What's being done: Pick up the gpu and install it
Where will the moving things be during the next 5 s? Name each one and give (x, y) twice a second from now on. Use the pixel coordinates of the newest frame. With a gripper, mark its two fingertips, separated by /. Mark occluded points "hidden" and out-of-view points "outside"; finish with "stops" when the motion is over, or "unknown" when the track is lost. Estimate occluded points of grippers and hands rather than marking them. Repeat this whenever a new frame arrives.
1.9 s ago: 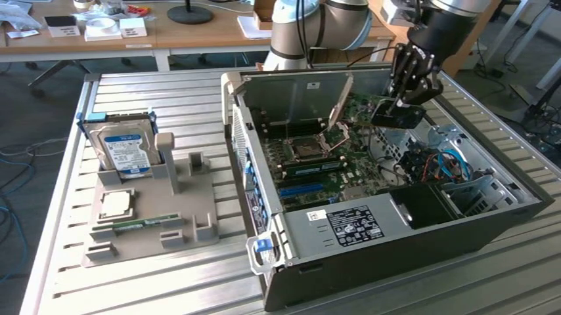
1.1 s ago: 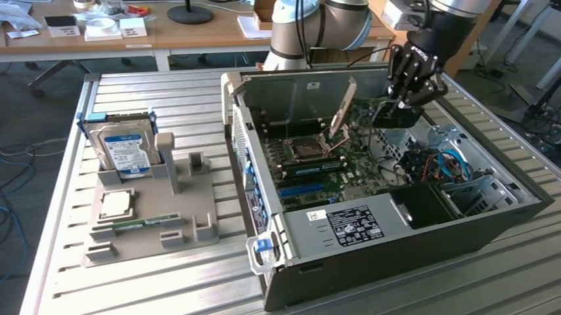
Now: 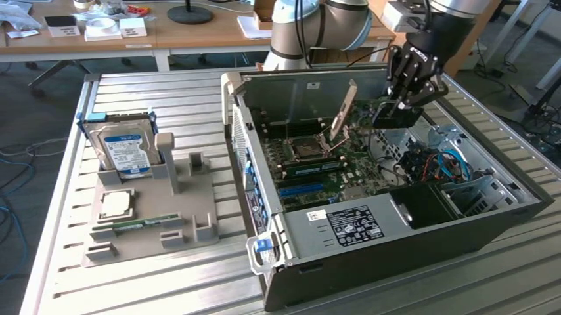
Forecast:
graphics card with metal bracket: (378, 114) (377, 115) (377, 116) (375, 116) (375, 116) (374, 117) (371, 117) (367, 118) (363, 119) (359, 120) (355, 121)
gripper: (388, 110)/(393, 116) (388, 110)/(393, 117) (388, 111)/(392, 117) (387, 111)/(391, 118) (387, 111)/(391, 118) (385, 112)/(390, 118) (381, 112)/(386, 119) (378, 113)/(382, 119) (374, 114)/(378, 120) (369, 114)/(374, 121) (366, 115)/(370, 121)

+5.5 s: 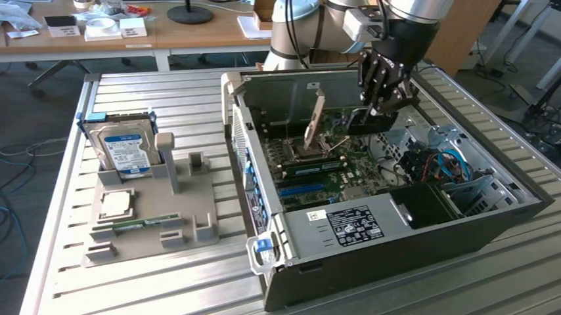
graphics card with metal bracket: (350, 123) (348, 123) (346, 124) (345, 125) (344, 128) (342, 131) (341, 134) (339, 136) (339, 138) stops
gripper: (362, 116)/(366, 122) (358, 117)/(363, 124) (357, 118)/(361, 125) (357, 119)/(361, 126) (356, 122)/(360, 129) (354, 125)/(358, 131) (353, 128)/(357, 134) (352, 130)/(356, 136) stops

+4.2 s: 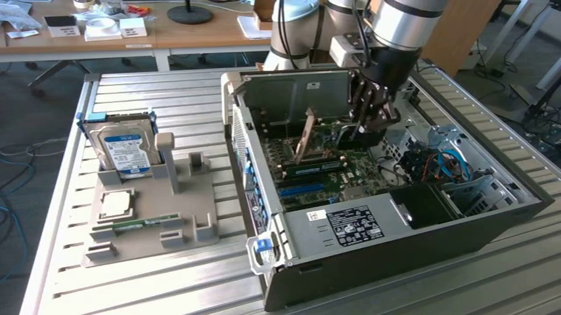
graphics card with metal bracket: (338, 139) (338, 141) (338, 142) (338, 143) (337, 144) (337, 145) (336, 146) (335, 147) stops
gripper: (352, 132)/(355, 138) (352, 133)/(356, 140) (351, 135)/(355, 142) (351, 137)/(354, 143) (350, 137)/(354, 144) (349, 138)/(353, 144) (349, 139)/(353, 146) (348, 141)/(352, 147) stops

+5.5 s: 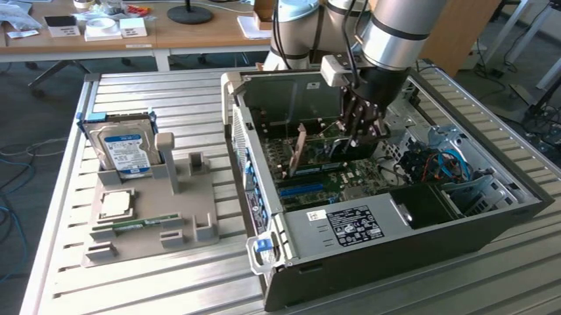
graphics card with metal bracket: (331, 151) (330, 152) (329, 152) (328, 154) (327, 156) (327, 157) (326, 158) (326, 159) (324, 162) stops
gripper: (344, 144)/(348, 151) (342, 145)/(345, 152) (341, 145)/(345, 152) (341, 146)/(345, 153) (341, 148)/(344, 155) (340, 150)/(343, 157) (339, 151)/(343, 158) (339, 152)/(343, 159) (337, 154)/(341, 161) stops

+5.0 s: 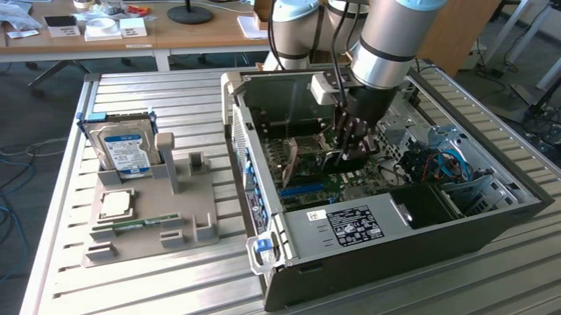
graphics card with metal bracket: (323, 164) (321, 165) (319, 166) (317, 167) (315, 168) (314, 168) (312, 169) stops
gripper: (337, 157)/(340, 164) (335, 157)/(338, 164) (330, 158)/(334, 165) (329, 159)/(332, 166) (326, 160)/(330, 167) (325, 162)/(328, 169) (323, 163)/(326, 170) (320, 164)/(324, 171) stops

